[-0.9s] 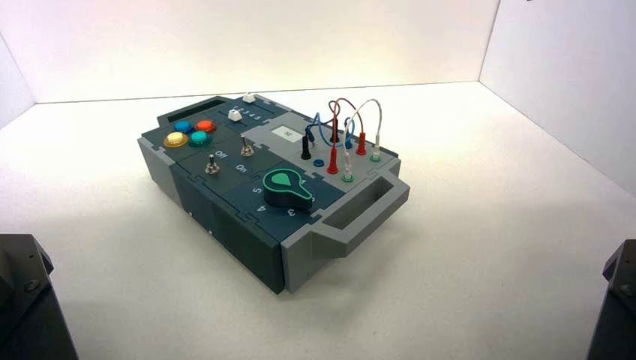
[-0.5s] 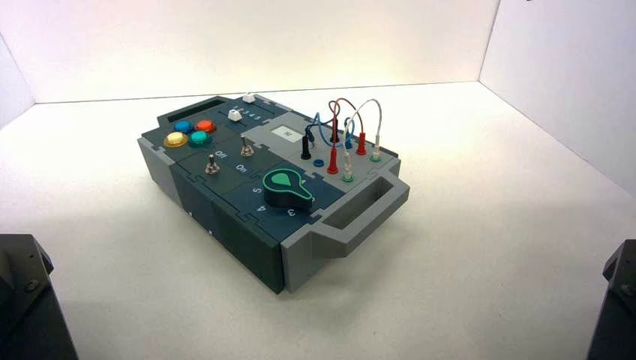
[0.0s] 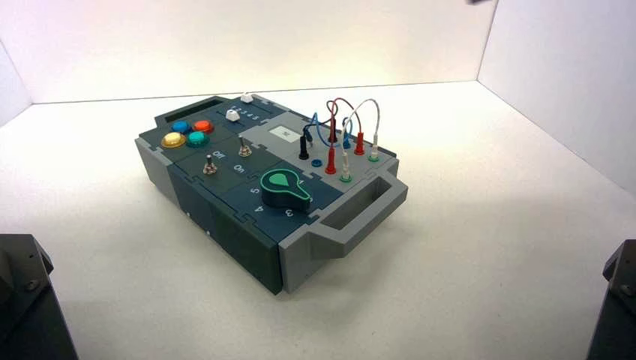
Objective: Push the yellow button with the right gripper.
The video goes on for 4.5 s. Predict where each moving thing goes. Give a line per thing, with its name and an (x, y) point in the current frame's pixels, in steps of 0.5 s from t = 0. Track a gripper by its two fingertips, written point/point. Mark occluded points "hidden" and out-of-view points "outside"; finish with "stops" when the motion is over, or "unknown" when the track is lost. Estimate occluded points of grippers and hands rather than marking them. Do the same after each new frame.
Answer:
robot's right gripper: outside outside (212, 52)/(212, 52) (168, 87)/(168, 87) (159, 111)/(159, 111) (160, 118)/(160, 118) (165, 123)/(165, 123) (168, 133)/(169, 133) (169, 138)/(169, 138) (174, 115)/(174, 115)

